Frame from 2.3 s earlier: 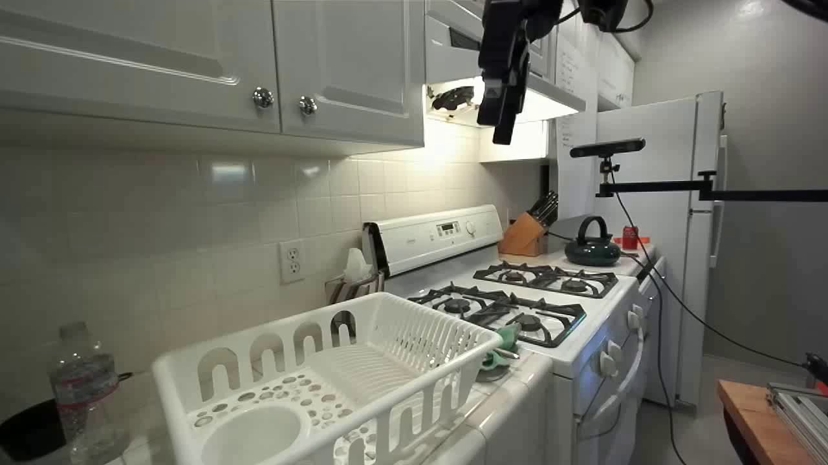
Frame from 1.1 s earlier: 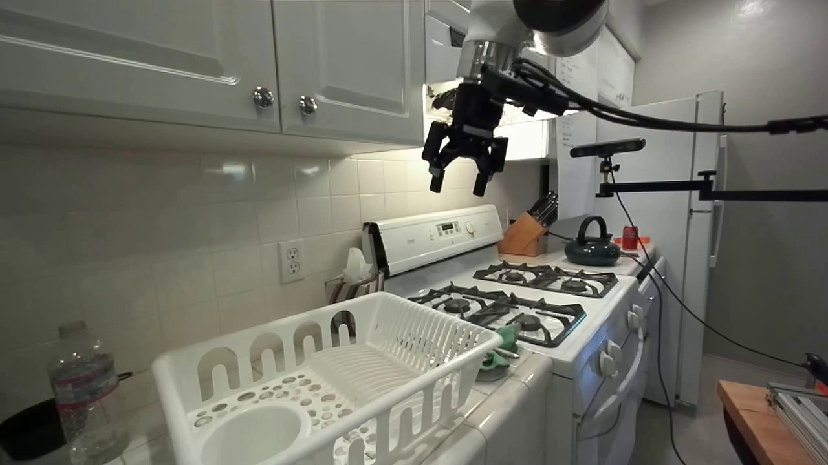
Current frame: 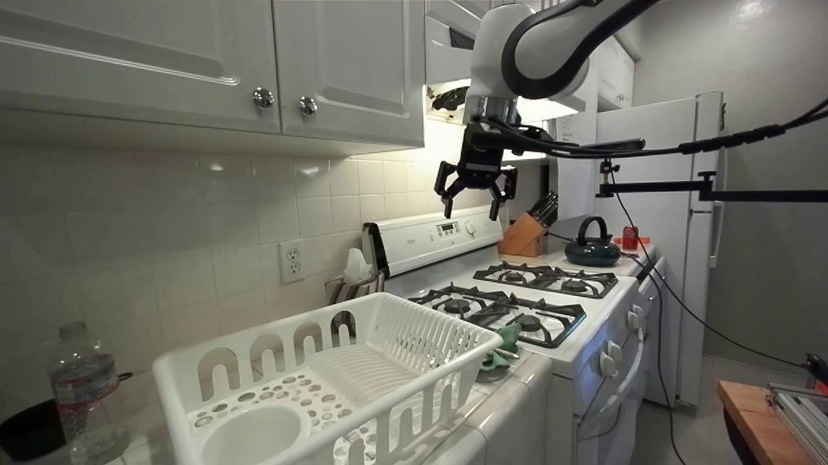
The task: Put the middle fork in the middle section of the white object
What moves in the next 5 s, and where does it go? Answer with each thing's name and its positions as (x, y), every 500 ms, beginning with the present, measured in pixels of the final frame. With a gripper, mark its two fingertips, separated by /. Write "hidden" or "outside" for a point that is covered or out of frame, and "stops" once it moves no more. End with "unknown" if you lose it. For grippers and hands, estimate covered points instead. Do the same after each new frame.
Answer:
gripper: (491, 219)/(449, 217) (494, 232)/(454, 232) (480, 252)/(445, 253) (477, 261)/(444, 264) (483, 272)/(450, 277) (472, 294)/(441, 300) (467, 305)/(437, 311) (461, 315)/(433, 321) (457, 317)/(430, 323) (464, 320)/(436, 324) (467, 326)/(439, 329)

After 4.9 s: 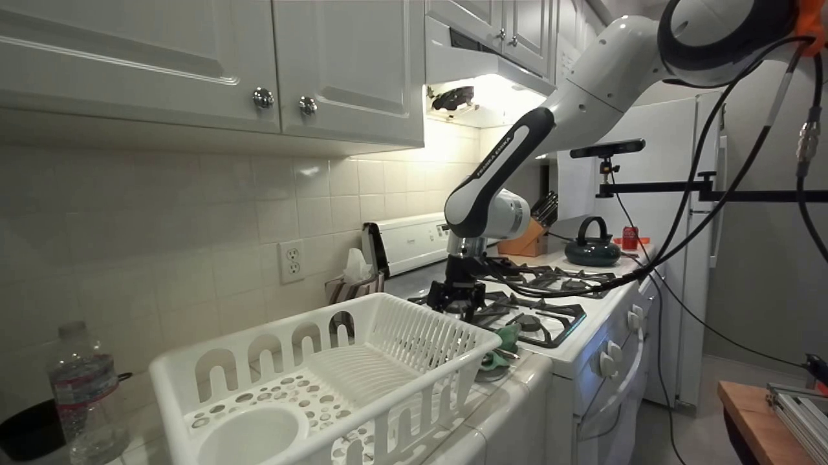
gripper: (468, 324)/(440, 327) (462, 327)/(433, 330) (458, 325)/(430, 328) (447, 322)/(421, 329) (442, 323)/(418, 331) (444, 326)/(422, 336) (444, 326)/(423, 338) (446, 323)/(426, 336) (444, 323)/(425, 336) stops

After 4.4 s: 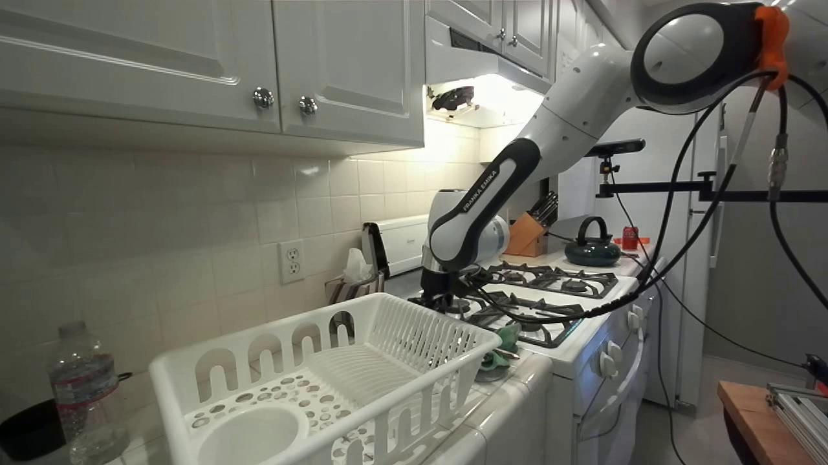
gripper: (439, 324)/(419, 337) (440, 327)/(421, 340) (442, 325)/(423, 339) (450, 323)/(431, 337) (453, 313)/(432, 325) (454, 315)/(430, 325) (454, 324)/(436, 332) (458, 322)/(433, 332) (452, 330)/(439, 335) (444, 330)/(441, 331) (442, 328)/(442, 328)

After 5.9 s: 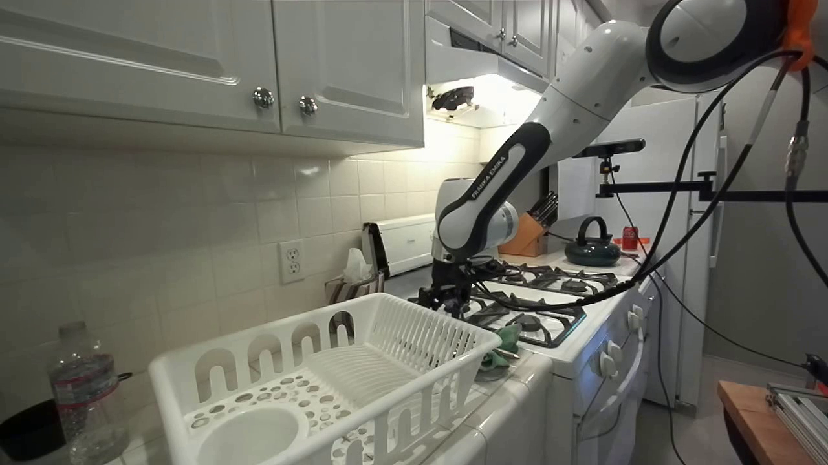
silver fork: (453, 351) (453, 351) (453, 351) (453, 351) (453, 351) (453, 351) (453, 351) (453, 351) (453, 349) (452, 340) (455, 308)
gripper: (454, 320)/(431, 328) (459, 321)/(432, 331) (465, 326)/(438, 336) (469, 328)/(441, 339) (470, 328)/(442, 338) (461, 330)/(441, 337) (463, 327)/(436, 336) (457, 333)/(441, 339) (449, 335)/(444, 337) (449, 331)/(443, 333) (449, 302)/(444, 303)

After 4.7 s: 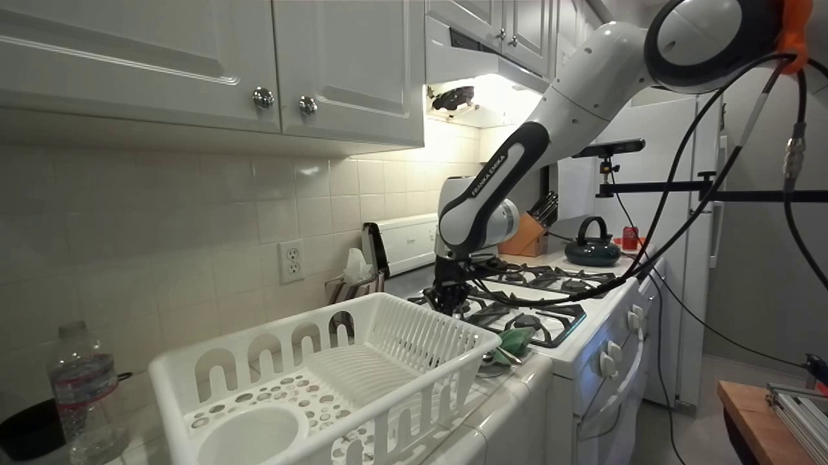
silver fork: (452, 332) (457, 297) (464, 283) (469, 277) (463, 272) (449, 270) (433, 270) (416, 272) (394, 275) (369, 280) (355, 283)
gripper: (448, 323)/(443, 324) (451, 294)/(446, 295) (465, 282)/(460, 283) (472, 274)/(466, 276) (461, 271)/(455, 272) (444, 269)/(438, 269) (425, 268)/(419, 269) (405, 266)/(398, 266) (389, 273)/(382, 273) (358, 269)/(350, 268) (340, 274)/(331, 273)

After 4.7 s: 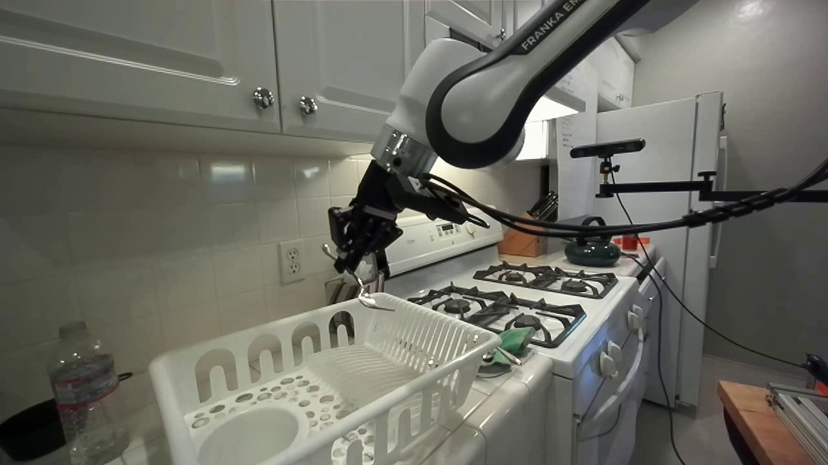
silver fork: (357, 282) (353, 285) (348, 287) (340, 290) (322, 293) (305, 296) (285, 304) (268, 312) (262, 320) (257, 340) (256, 359)
gripper: (347, 271)/(339, 270) (338, 276)/(328, 276) (338, 276)/(329, 276) (338, 276)/(329, 276) (331, 268)/(321, 267) (306, 271)/(295, 270) (277, 271)/(265, 270) (267, 279)/(255, 278) (261, 282)/(249, 281) (258, 296)/(245, 296) (252, 314)/(239, 315)

